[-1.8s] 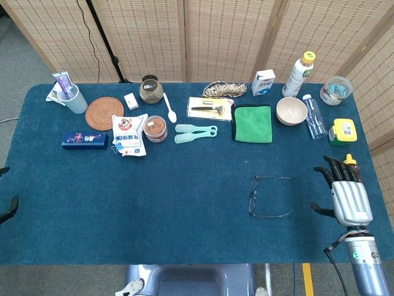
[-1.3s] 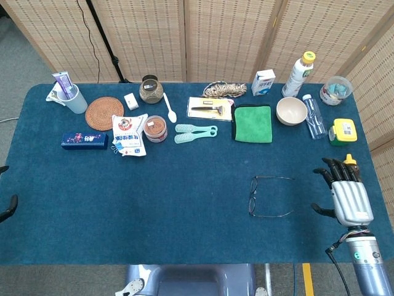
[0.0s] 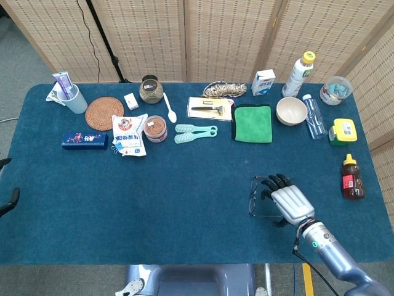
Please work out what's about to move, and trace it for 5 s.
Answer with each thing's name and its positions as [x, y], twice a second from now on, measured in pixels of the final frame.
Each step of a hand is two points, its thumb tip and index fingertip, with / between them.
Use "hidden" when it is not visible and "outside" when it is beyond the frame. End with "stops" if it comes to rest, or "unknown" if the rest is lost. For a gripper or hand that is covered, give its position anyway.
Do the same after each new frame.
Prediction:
thin-framed eyeglasses: [266, 196] [266, 196] [260, 194] [263, 197] [266, 200] [266, 201] [266, 201] [268, 203] [273, 206] [276, 211] [276, 211]
left robot hand: [17, 189]/[10, 160] [17, 189]/[10, 160] [12, 190]/[4, 161] [10, 191]/[3, 162] [12, 190]/[4, 161] [8, 191]/[3, 162] [3, 193]/[0, 164] [7, 192]/[1, 163] [13, 191]/[6, 162] [14, 191]/[6, 162] [8, 192]/[0, 163]
right robot hand: [275, 223]/[263, 199] [273, 229]/[256, 203] [262, 232]/[245, 208] [265, 229]/[248, 202] [272, 223]/[257, 194] [269, 216]/[253, 187] [263, 209]/[244, 181] [274, 210]/[259, 185] [287, 212]/[275, 188] [291, 215]/[279, 190] [271, 210]/[256, 179]

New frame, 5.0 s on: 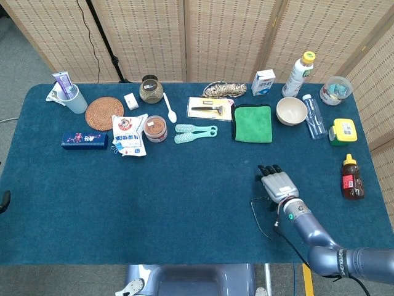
thin-framed eyeglasses: [276, 211] [275, 211] [268, 203] [267, 202] [267, 202] [267, 202] [267, 202] [267, 202] [267, 202] [265, 201] [261, 198]
left robot hand: [8, 192]/[0, 163] [3, 193]/[0, 164] [1, 194]/[0, 165] [2, 194]/[0, 165] [5, 194]/[0, 164] [7, 193]/[0, 163] [8, 191]/[0, 161] [7, 191]/[0, 161] [5, 192]/[0, 163] [2, 193]/[0, 164] [0, 194]/[0, 165]
right robot hand: [271, 210]/[256, 179] [258, 202]/[246, 173] [260, 191]/[252, 160] [263, 185]/[258, 156] [268, 199]/[257, 169] [284, 208]/[274, 176] [293, 212]/[284, 178] [295, 213]/[287, 180] [293, 214]/[286, 183] [289, 212]/[282, 186] [282, 209]/[276, 188]

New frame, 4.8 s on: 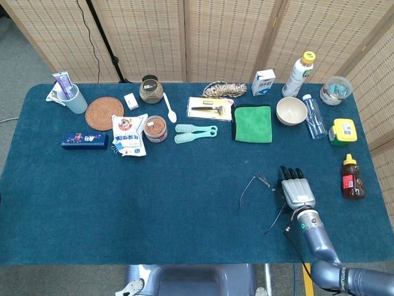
thin-framed eyeglasses: [264, 200] [257, 195] [255, 196] [252, 199] [251, 199] [250, 199] [246, 199] [246, 198] [249, 190] [252, 190] [254, 191]
right robot hand: [286, 211]/[279, 187] [278, 207]/[272, 188] [276, 206]/[271, 187] [273, 200]/[270, 184] [271, 201]/[267, 182] [267, 204]/[262, 186] [261, 202]/[258, 186] [261, 197]/[259, 185] [265, 190]/[262, 178] [268, 191]/[261, 169] [259, 202]/[246, 170]

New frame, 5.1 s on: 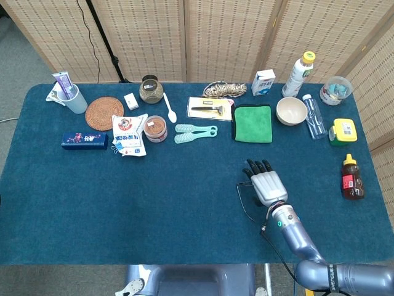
thin-framed eyeglasses: [254, 191] [254, 191] [254, 191] [256, 191] [267, 191] [272, 191] [272, 191] [272, 191] [272, 191] [272, 191] [275, 191]
left robot hand: [0, 196]/[0, 166] outside outside outside outside [1, 195]/[0, 166] [3, 194]/[0, 165] [4, 193]/[0, 164] [4, 192]/[0, 163] stops
right robot hand: [257, 204]/[243, 171] [242, 212]/[227, 181] [246, 208]/[233, 181] [252, 204]/[240, 179] [260, 206]/[250, 181] [262, 204]/[251, 177] [263, 206]/[253, 177] [264, 208]/[256, 178] [264, 210]/[258, 180] [265, 211]/[260, 182] [270, 210]/[266, 180]

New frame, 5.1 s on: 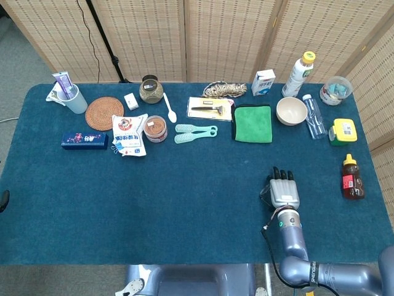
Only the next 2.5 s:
right robot hand: [272, 210]/[268, 180] [272, 210]/[269, 183] [273, 205]/[269, 186] [272, 204]/[268, 186] [276, 206]/[272, 182] [281, 202]/[276, 176]

